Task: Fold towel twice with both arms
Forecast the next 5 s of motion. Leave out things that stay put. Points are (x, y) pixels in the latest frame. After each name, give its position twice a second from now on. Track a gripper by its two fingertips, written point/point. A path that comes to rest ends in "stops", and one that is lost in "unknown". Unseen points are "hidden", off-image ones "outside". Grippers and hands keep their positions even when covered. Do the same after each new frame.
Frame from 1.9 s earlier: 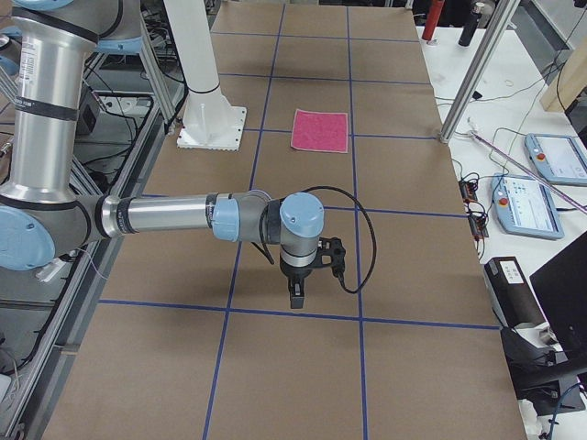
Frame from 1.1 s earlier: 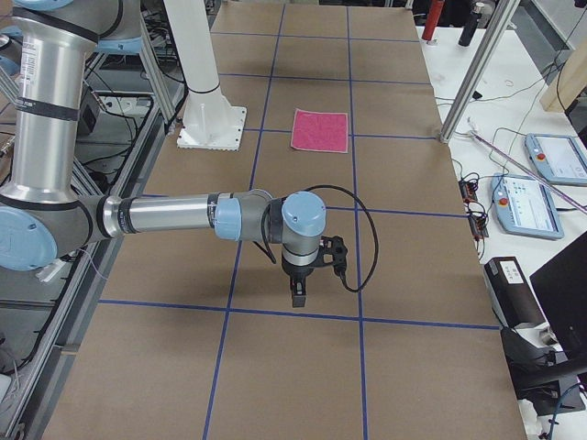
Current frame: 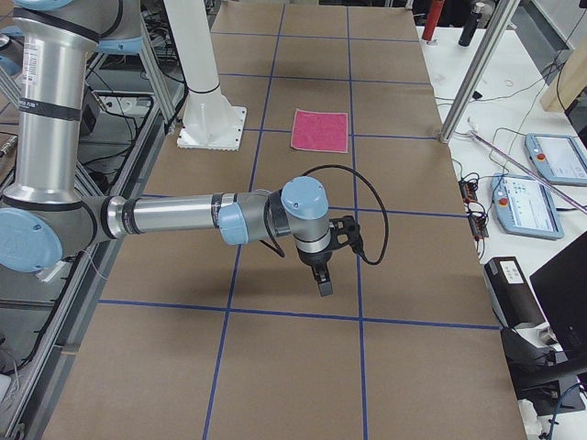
robot's left gripper: outside outside/(343, 0) (344, 22)/(339, 27) (335, 47)/(334, 50) (326, 67)/(328, 69) (314, 85)/(318, 86) (300, 100)/(306, 101) (299, 109)/(303, 110) stops
robot's right gripper: (317, 260)/(326, 290) (321, 251)/(331, 280) (327, 219)/(331, 248) (329, 195)/(325, 221) (326, 178)/(316, 201) (319, 158)/(306, 178) (311, 150)/(298, 167) (309, 144)/(297, 162) stops

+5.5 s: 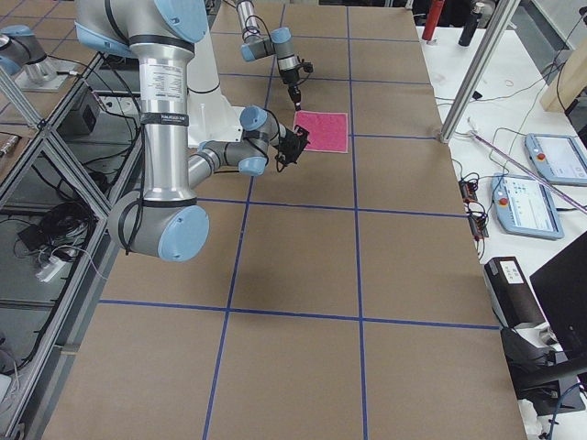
robot's right gripper: (308, 144)/(296, 162) (307, 140)/(295, 157) (306, 131)/(294, 145) (299, 136)/(289, 147) (296, 139)/(287, 149) (295, 141)/(286, 151) (295, 141)/(287, 149) (295, 144)/(288, 150) (294, 146)/(291, 149) (295, 140)/(295, 140) (292, 135)/(292, 135)

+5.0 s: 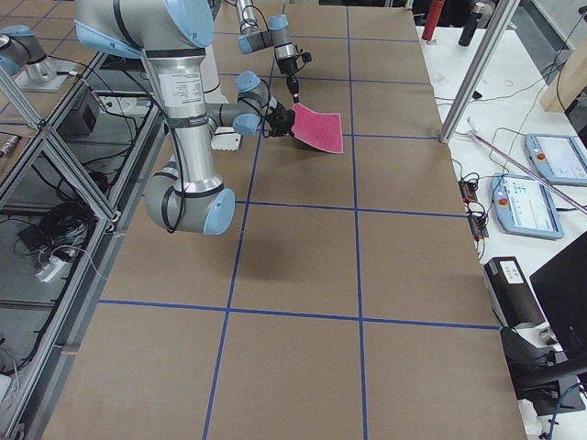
robot's left gripper: (297, 104)/(297, 104) (296, 102)/(296, 102) (301, 103)/(301, 103) (311, 105)/(311, 105) (317, 105)/(317, 105) (322, 107)/(322, 107) (325, 107)/(325, 107) (325, 108)/(325, 108) (327, 108)/(328, 108) (327, 102)/(332, 105) (324, 103)/(328, 106)
robot's right gripper: (292, 135)/(292, 135) (290, 138)/(290, 138) (301, 140)/(301, 140) (309, 142)/(309, 142) (316, 143)/(316, 143) (322, 143)/(322, 143) (325, 142)/(325, 142) (325, 144)/(325, 144) (331, 142)/(330, 142) (343, 135)/(334, 146) (349, 134)/(337, 151)

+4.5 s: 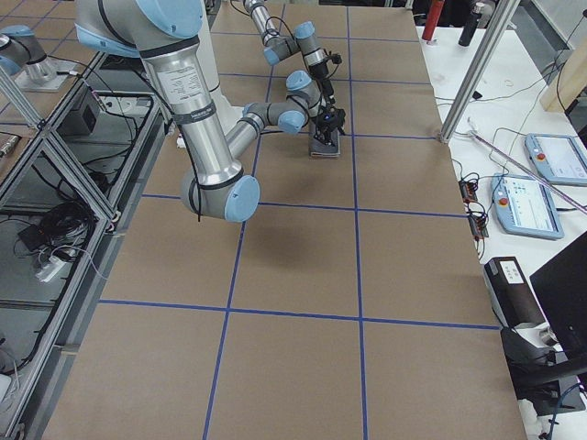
robot's left gripper: (328, 102)/(332, 105) (324, 103)/(329, 105) (318, 106)/(324, 109) (312, 112)/(318, 114) (310, 114)/(317, 116) (311, 115)/(317, 117) (312, 115)/(317, 117) (312, 115)/(317, 116) (313, 116)/(316, 116) (314, 116)/(315, 116) (317, 109)/(317, 109)
robot's right gripper: (342, 135)/(334, 146) (348, 133)/(336, 150) (354, 140)/(346, 158) stops

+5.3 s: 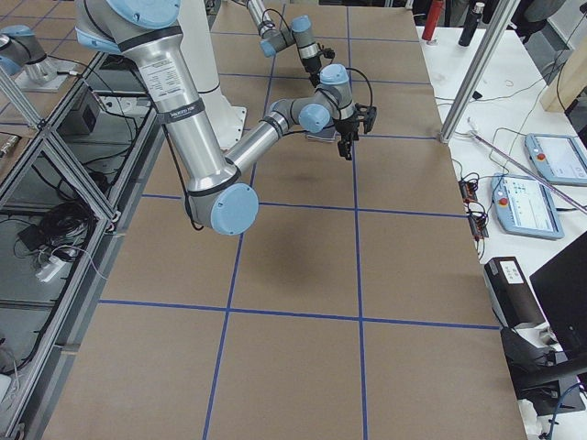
robot's left gripper: (321, 99)/(321, 99) (330, 77)/(330, 77) (332, 79)/(332, 79) (324, 92)/(324, 92) (318, 102)/(318, 102) (317, 107)/(317, 107) (318, 107)/(319, 110) (321, 92)/(321, 99) (334, 58)/(331, 68) (345, 18)/(339, 27) outside
robot's right gripper: (355, 141)/(349, 159) (355, 142)/(349, 160) (355, 142)/(349, 160) (355, 141)/(349, 159) (355, 141)/(349, 159) (355, 140)/(349, 158) (354, 140)/(348, 159) (360, 145)/(356, 163) (369, 178)/(369, 199) (358, 236)/(364, 263) (329, 280)/(334, 313)

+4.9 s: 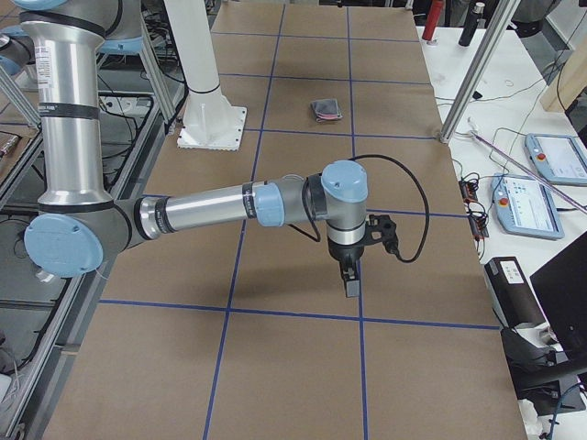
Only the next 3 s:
robot's left gripper: outside/(337, 4) outside outside outside stops
robot's right gripper: (338, 270)/(345, 301) (306, 300)/(306, 335) (306, 298)/(306, 333) (313, 292)/(314, 327) stops

